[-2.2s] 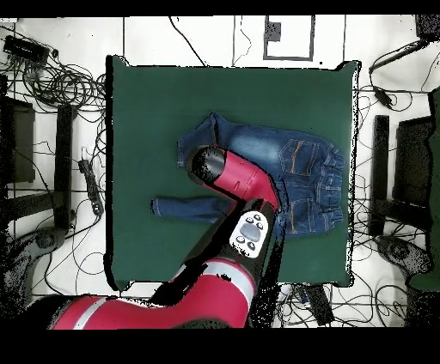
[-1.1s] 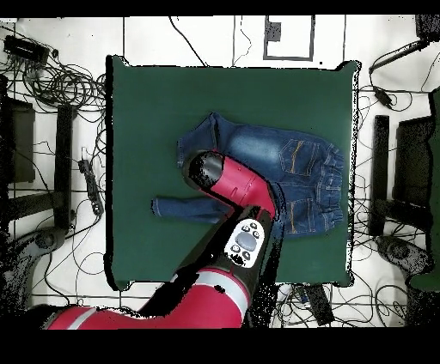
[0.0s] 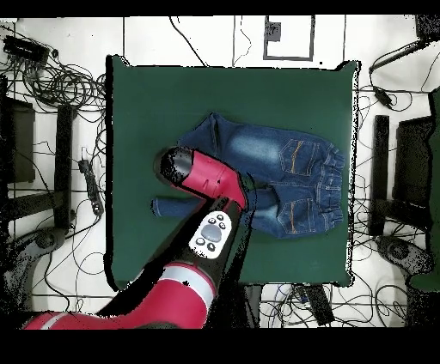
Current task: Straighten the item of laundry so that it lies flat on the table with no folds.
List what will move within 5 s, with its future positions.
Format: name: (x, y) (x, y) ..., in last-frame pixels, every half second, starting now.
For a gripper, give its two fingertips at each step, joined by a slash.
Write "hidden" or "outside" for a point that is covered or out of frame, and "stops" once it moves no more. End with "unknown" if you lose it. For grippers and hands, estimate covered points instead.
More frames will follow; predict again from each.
gripper: (198, 165)/(206, 176) (182, 159)/(189, 170) (184, 137)/(192, 149) (215, 124)/(222, 136) (239, 133)/(246, 145) (227, 145)/(234, 157) (216, 152)/(223, 163) (220, 151)/(227, 162) (218, 149)/(225, 161) (206, 149)/(213, 160) (194, 151)/(201, 162)

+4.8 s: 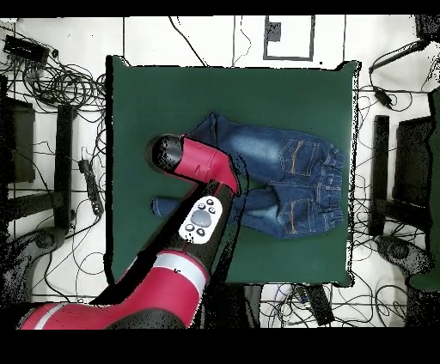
gripper: (194, 151)/(201, 162) (204, 146)/(211, 158) (213, 142)/(219, 153) (212, 142)/(218, 154) (212, 144)/(218, 155) (211, 144)/(217, 156) (205, 148)/(211, 160) (201, 154)/(207, 165) (205, 156)/(211, 167) (212, 160)/(212, 160) (213, 159)/(213, 159)

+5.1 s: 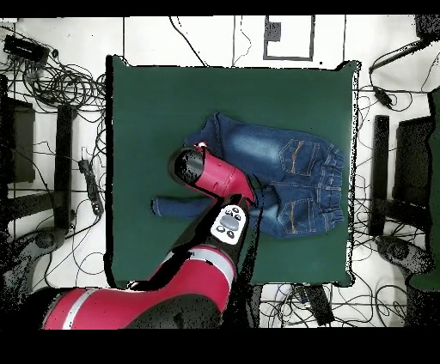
gripper: (213, 159)/(213, 159) (215, 155)/(215, 155) (217, 155)/(217, 155) (216, 145)/(216, 145) (215, 147)/(215, 147) (199, 154)/(199, 154) (190, 149)/(190, 149) (188, 146)/(188, 146) (177, 140)/(177, 140) (153, 133)/(153, 133) (168, 115)/(168, 115)

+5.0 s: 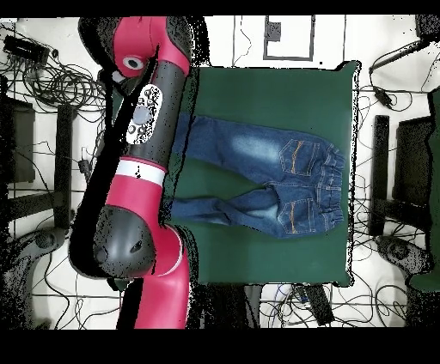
gripper: (165, 117)/(165, 117) (174, 113)/(174, 113) (171, 111)/(172, 112) (167, 106)/(174, 115) (170, 106)/(176, 115) (191, 109)/(197, 119) (206, 118)/(211, 128) (200, 123)/(206, 135) (198, 133)/(203, 145) (207, 149)/(212, 161) (205, 150)/(210, 162)

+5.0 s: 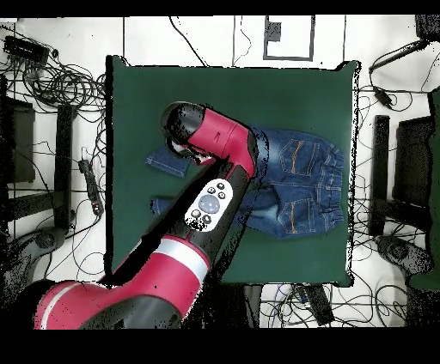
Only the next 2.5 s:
gripper: (205, 150)/(210, 162) (203, 153)/(208, 165) (197, 156)/(203, 167) (194, 157)/(200, 168) (189, 157)/(195, 168) (190, 155)/(197, 166)

